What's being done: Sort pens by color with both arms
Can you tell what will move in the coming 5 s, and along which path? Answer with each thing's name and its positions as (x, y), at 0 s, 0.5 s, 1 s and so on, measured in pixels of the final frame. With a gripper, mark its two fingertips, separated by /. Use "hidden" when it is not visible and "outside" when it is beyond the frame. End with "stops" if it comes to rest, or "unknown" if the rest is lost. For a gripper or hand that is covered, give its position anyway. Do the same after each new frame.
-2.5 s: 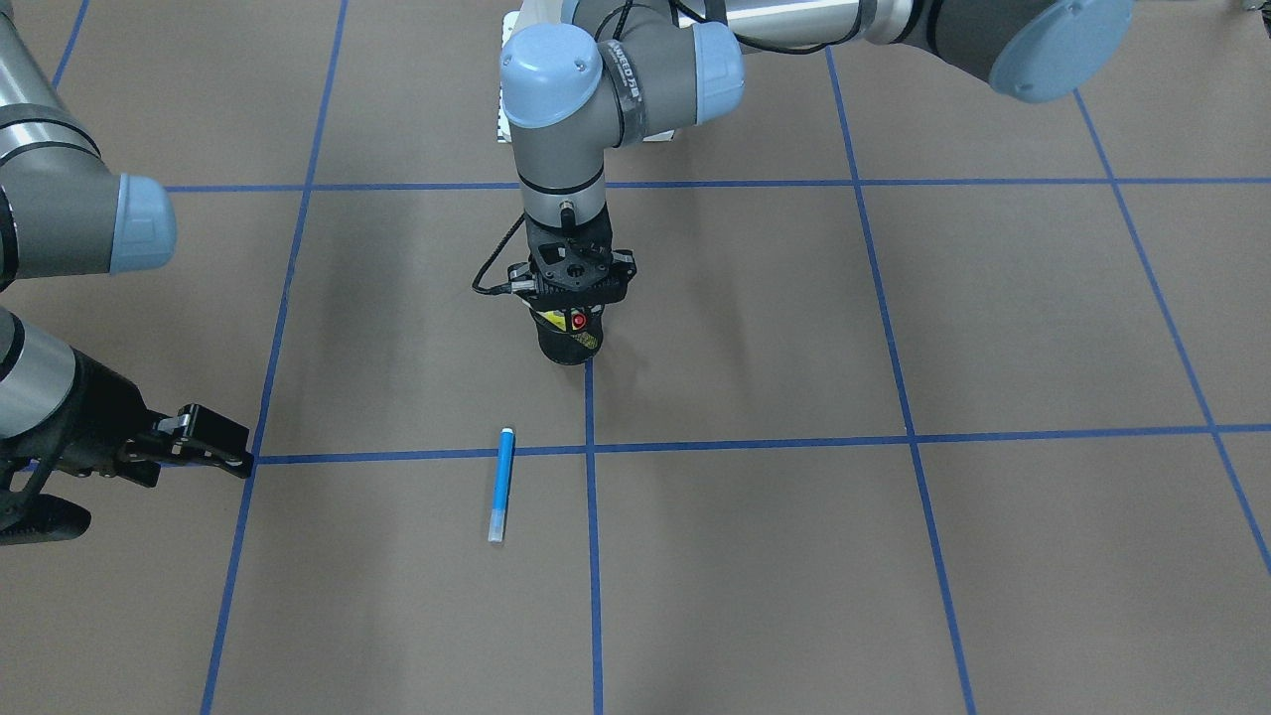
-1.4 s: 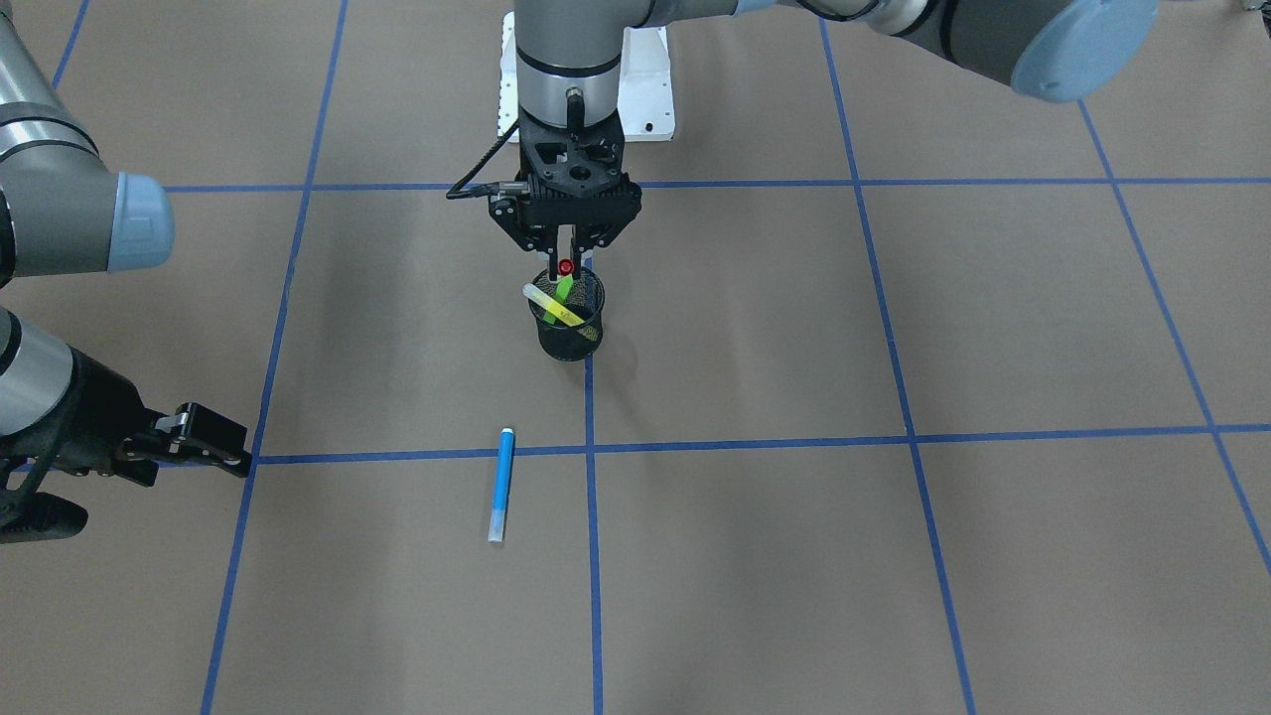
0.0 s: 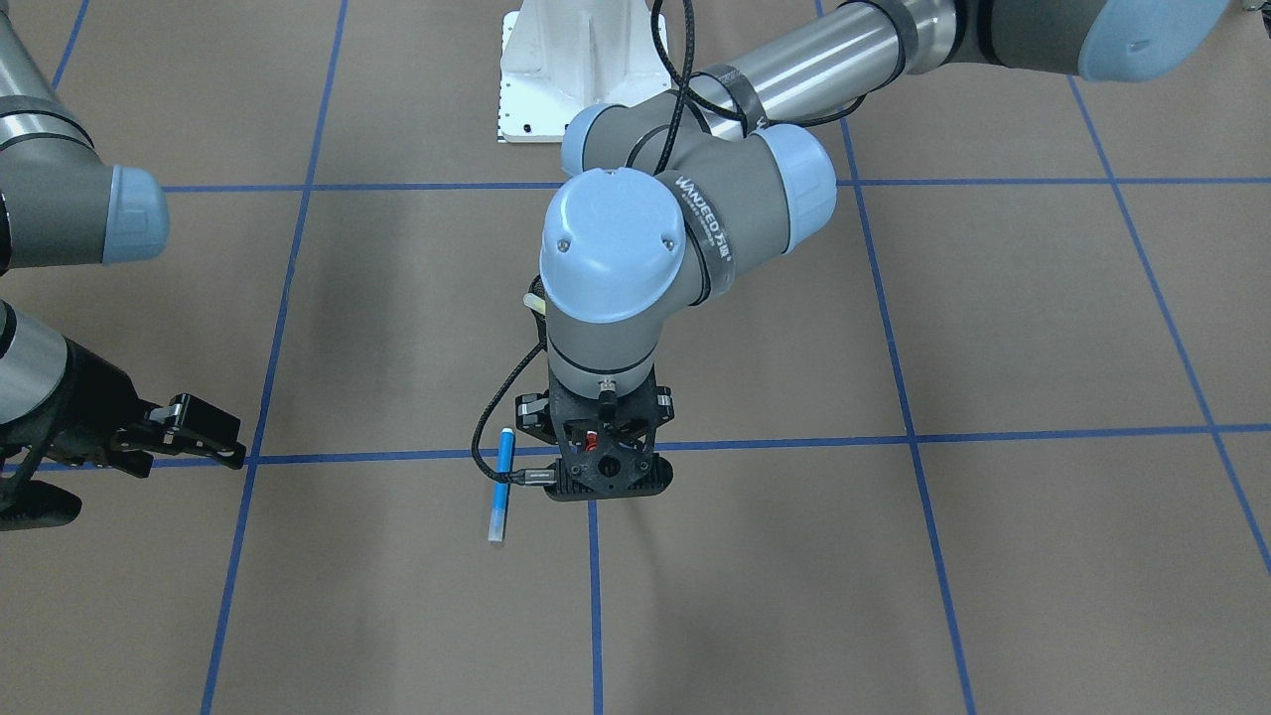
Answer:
red-capped white marker: (592, 441) (576, 450) (560, 460) (546, 469) (537, 477) (528, 485) stops
robot's left gripper: (599, 445)/(582, 446) (578, 457)/(562, 458) (562, 464)/(546, 465) (552, 459)/(534, 460) (549, 457)/(517, 458) (558, 441)/(520, 440) (636, 399)/(600, 395) (721, 380)/(686, 374) (798, 359)/(763, 351) (825, 343)/(790, 334) (845, 337)/(809, 329)
robot's right gripper: (239, 461)/(153, 469) (240, 460)/(153, 469) (239, 460)/(152, 468) (240, 460)/(153, 468) (241, 460)/(154, 467) (252, 459)/(167, 466) (269, 460)/(185, 462) (321, 457)/(240, 451) (406, 419)/(333, 396) (516, 351)/(436, 344) (603, 303)/(518, 322)

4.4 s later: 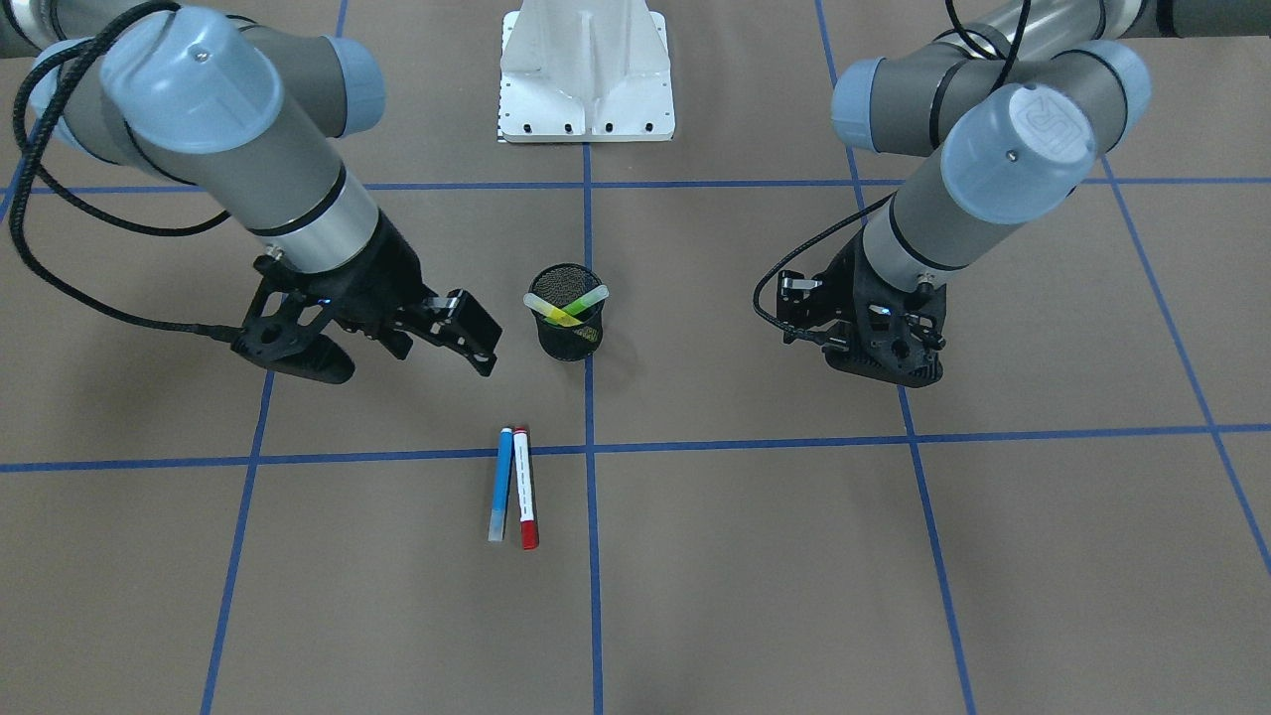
robot's left gripper: (822, 344)/(786, 335) (839, 339)/(803, 331) (858, 327)/(823, 320) (866, 316)/(832, 310) (892, 304)/(856, 298) (910, 296)/(871, 291) (919, 296)/(880, 292) stops
robot's right gripper: (490, 368)/(413, 354) (578, 313)/(494, 324) (638, 286)/(558, 324) (655, 301)/(590, 351) (642, 315)/(588, 364) (627, 295)/(578, 341) (620, 281)/(578, 321) (610, 290)/(578, 320) (605, 287)/(578, 313) (603, 283)/(577, 308) (610, 280)/(584, 305)

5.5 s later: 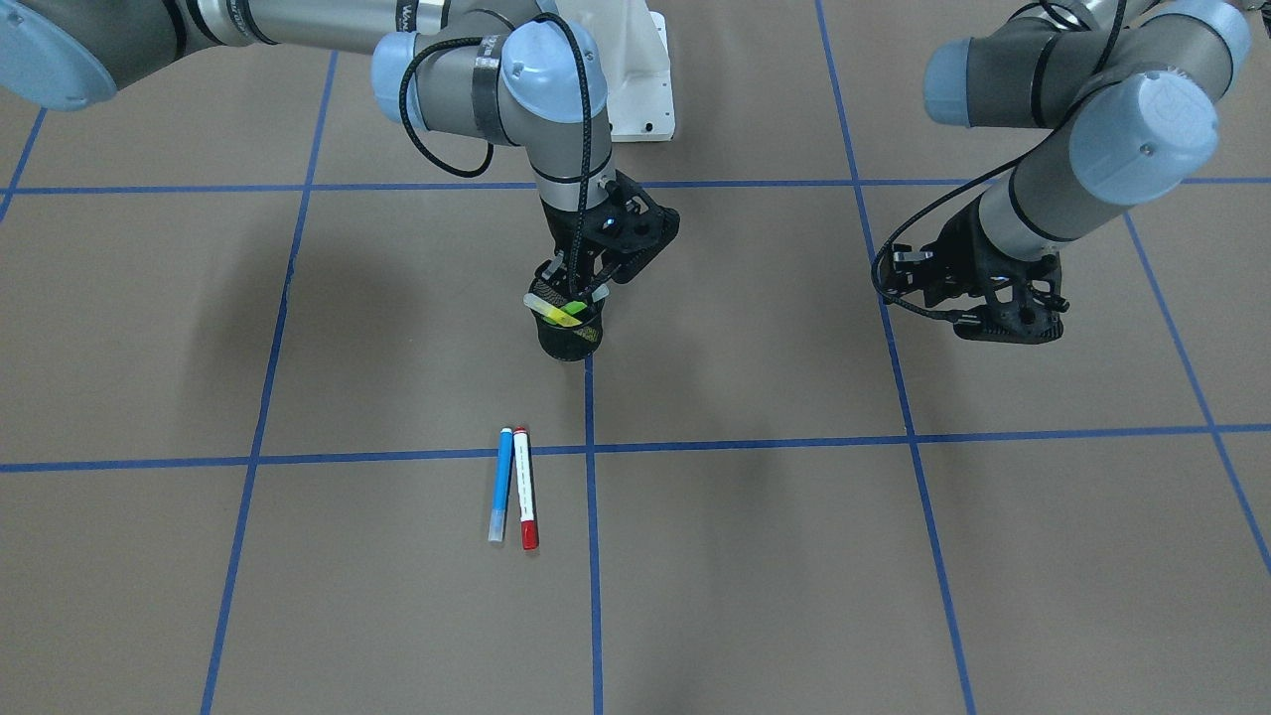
green highlighter: (574, 310) (574, 310) (574, 310) (574, 310) (575, 310) (576, 311) (576, 304) (576, 290) (576, 277) (576, 292) (575, 322)
robot's right gripper: (611, 279)/(587, 303) (610, 281)/(587, 303) (605, 286)/(587, 305) (599, 293)/(587, 305) (597, 296)/(586, 306) (596, 298)/(587, 306) (592, 302)/(582, 311) (598, 280)/(588, 289) (593, 266)/(582, 275) (595, 267)/(582, 275) (600, 313)/(585, 320)

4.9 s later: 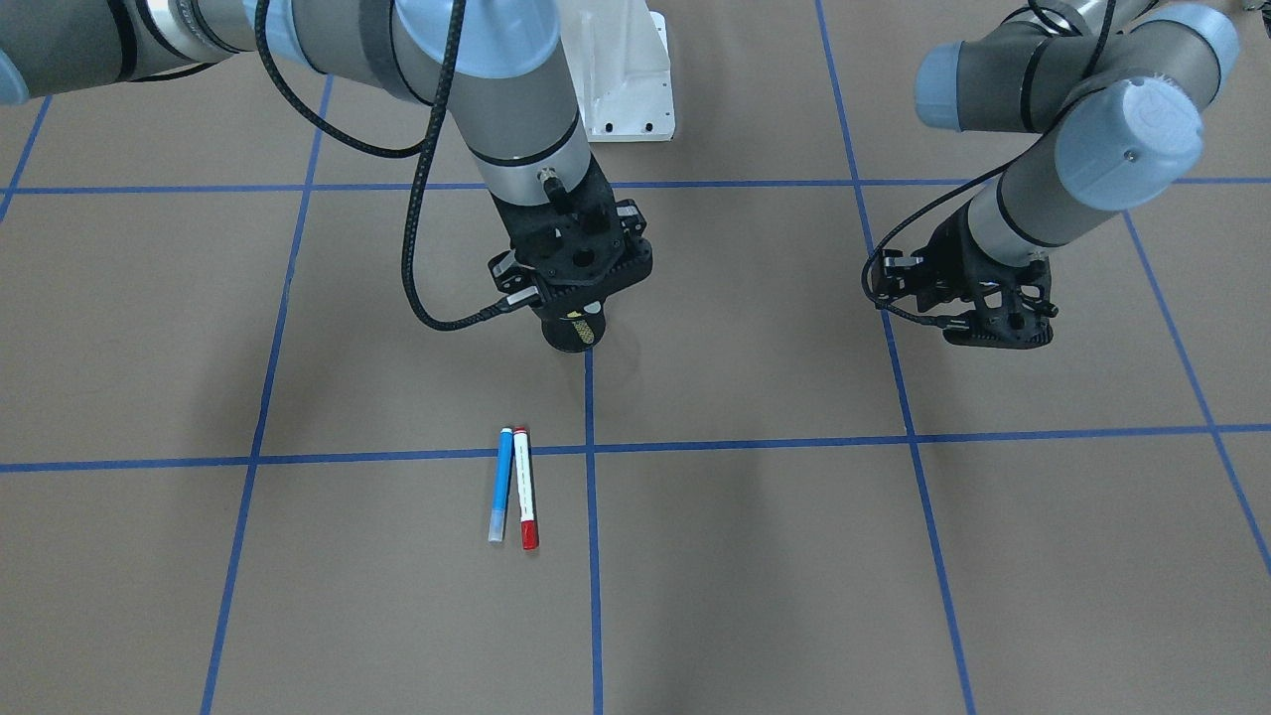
green highlighter: (576, 310) (570, 373) (563, 435) (552, 481) (553, 485) (554, 488) (554, 487) (547, 490) stops
robot's left gripper: (916, 304)/(876, 301) (915, 303)/(875, 300) (914, 301)/(875, 298) (914, 301)/(875, 298) (914, 301)/(874, 298) (914, 301)/(874, 298) (914, 301)/(874, 298) (912, 301)/(873, 298) (900, 300)/(859, 298) (849, 286)/(807, 289) (770, 273)/(727, 282)
robot's right gripper: (596, 299)/(580, 306) (604, 374)/(589, 379) (581, 439)/(565, 443) (563, 473)/(548, 477) (562, 484)/(547, 487) (565, 478)/(550, 481) (565, 474)/(551, 477) (573, 472)/(537, 480) (580, 468)/(514, 486) (509, 468)/(428, 495) (413, 453)/(329, 478)

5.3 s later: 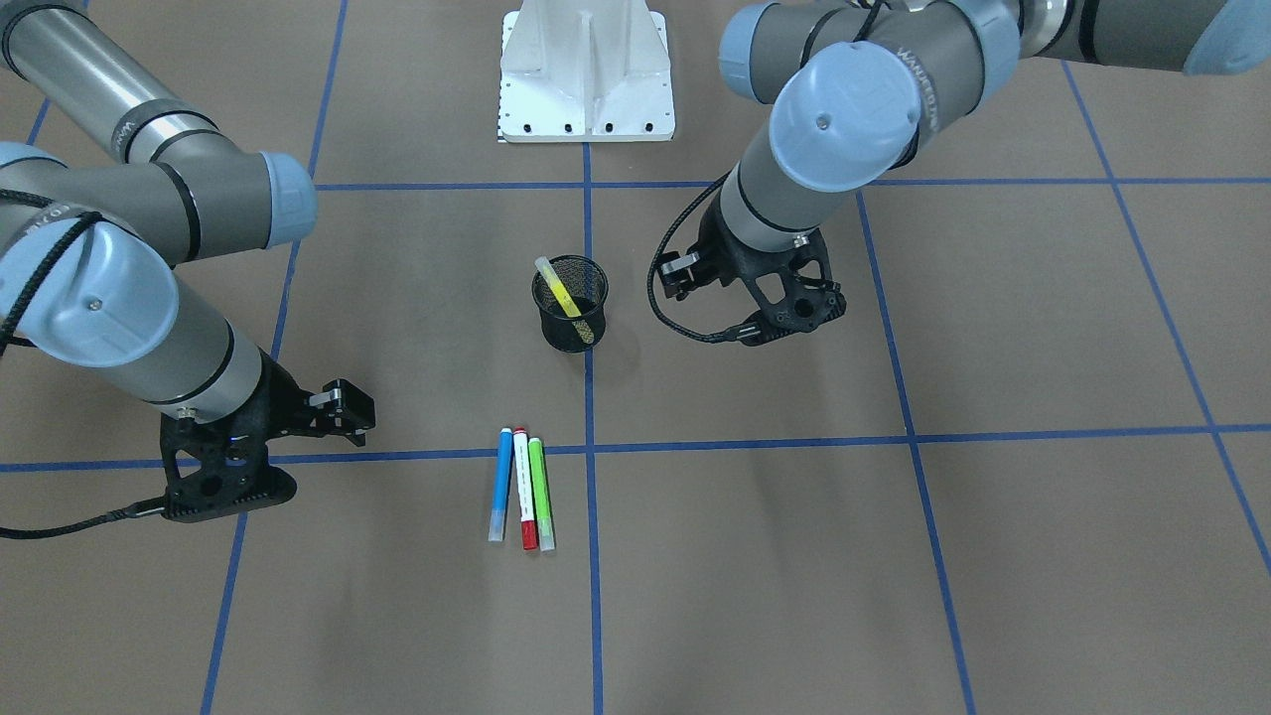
robot's left gripper: (720, 278)/(677, 291) (656, 269)/(614, 285) (606, 253)/(565, 269) (576, 279)/(538, 298) (568, 274)/(533, 296) (558, 257)/(525, 280) (559, 257)/(528, 277) (558, 257)/(529, 276) stops
robot's right gripper: (361, 440)/(273, 459) (307, 393)/(213, 406) (284, 390)/(189, 401) (277, 395)/(182, 406) (278, 395)/(183, 407) (284, 393)/(190, 405) stops

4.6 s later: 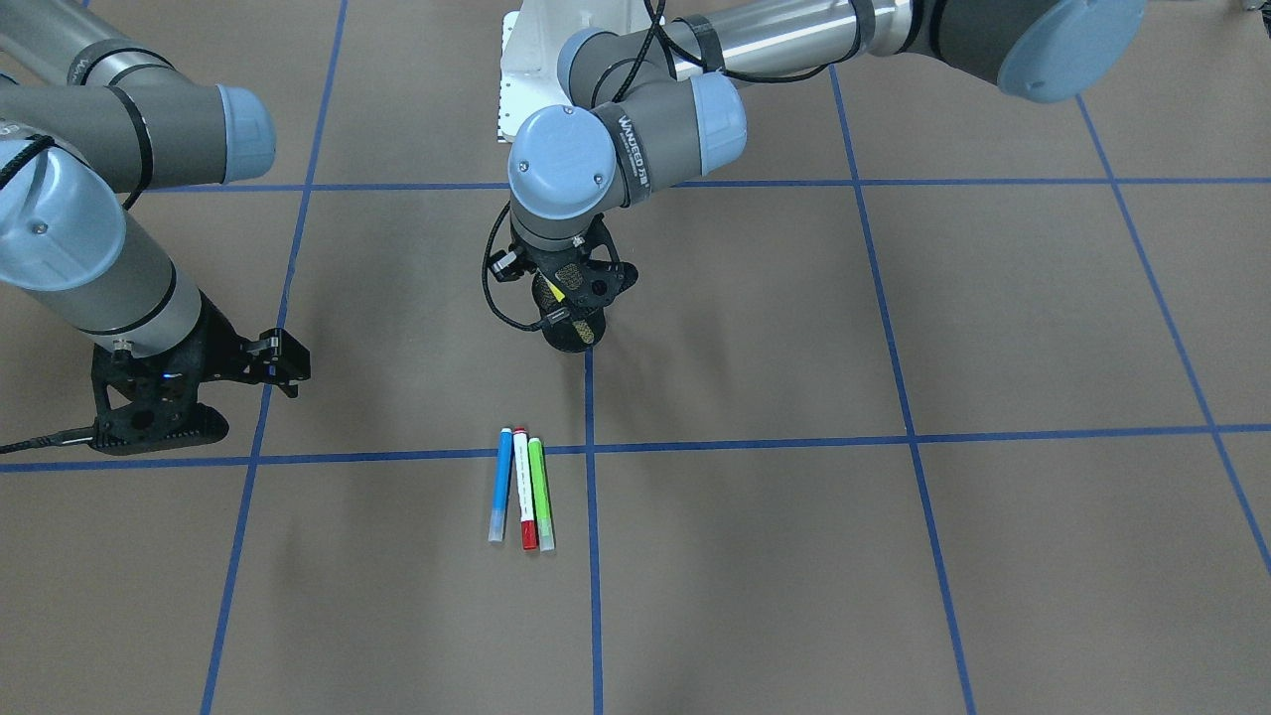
yellow highlighter: (566, 302) (566, 302) (566, 302) (565, 296) (563, 273) (567, 277) (580, 327) (593, 377) (609, 450) (605, 489) (581, 491)
robot's left gripper: (551, 252)/(528, 266) (551, 253)/(530, 266) (548, 256)/(535, 264) (546, 255)/(536, 261) (541, 235)/(530, 241) (540, 192)/(528, 198) (551, 203)/(538, 208) (586, 282)/(572, 285) (609, 398)/(595, 400) (600, 440)/(586, 441) (574, 438)/(561, 439)

